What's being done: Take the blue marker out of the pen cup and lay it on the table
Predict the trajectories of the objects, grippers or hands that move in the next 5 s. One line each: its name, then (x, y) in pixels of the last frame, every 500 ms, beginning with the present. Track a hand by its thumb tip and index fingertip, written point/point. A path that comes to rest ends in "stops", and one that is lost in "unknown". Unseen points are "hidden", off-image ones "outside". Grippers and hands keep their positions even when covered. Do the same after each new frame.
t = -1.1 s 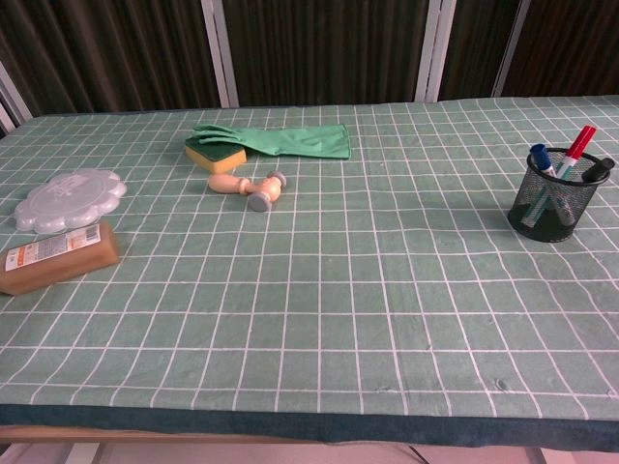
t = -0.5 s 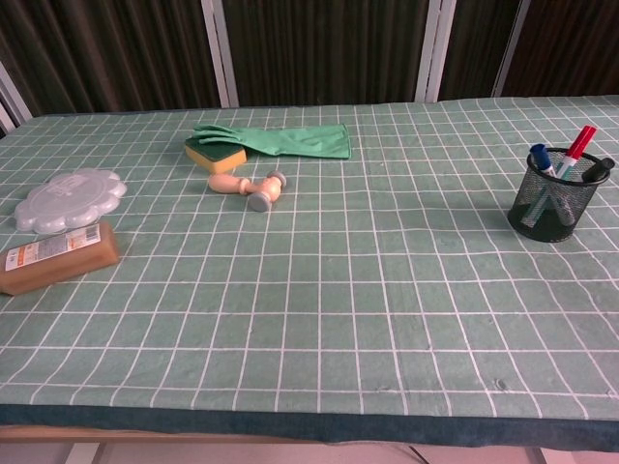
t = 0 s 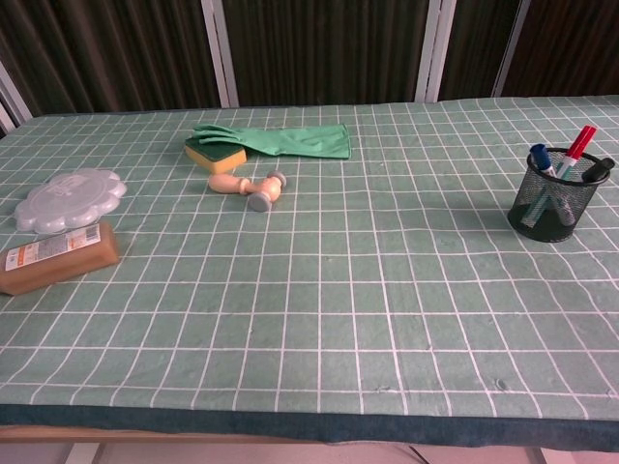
blue marker: (553, 186) (553, 186) (553, 186) (553, 186) (553, 186) (553, 186) (553, 186) (553, 186) (553, 186) (553, 184) (554, 146)
robot hand: outside (617, 75)/(577, 19) (555, 113)/(488, 43) (542, 137)/(497, 101) (529, 150)/(502, 130) (536, 158)/(515, 144) (541, 162)/(527, 149) (542, 161)/(533, 151) (544, 155)/(534, 150) (546, 150)/(536, 145) (557, 104)/(544, 97)

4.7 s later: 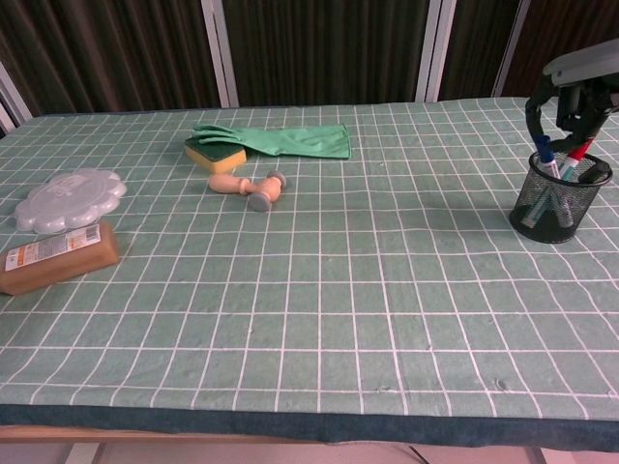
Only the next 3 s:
blue marker: (554, 183) (553, 121) (494, 89) (457, 127) (436, 163) (430, 193) (429, 198)
robot hand: (548, 146)/(539, 141) (562, 75)/(547, 68) (501, 45)/(489, 35) (453, 105)/(438, 92) (425, 149)/(416, 137) (434, 175)/(396, 111) (529, 123)/(517, 48)

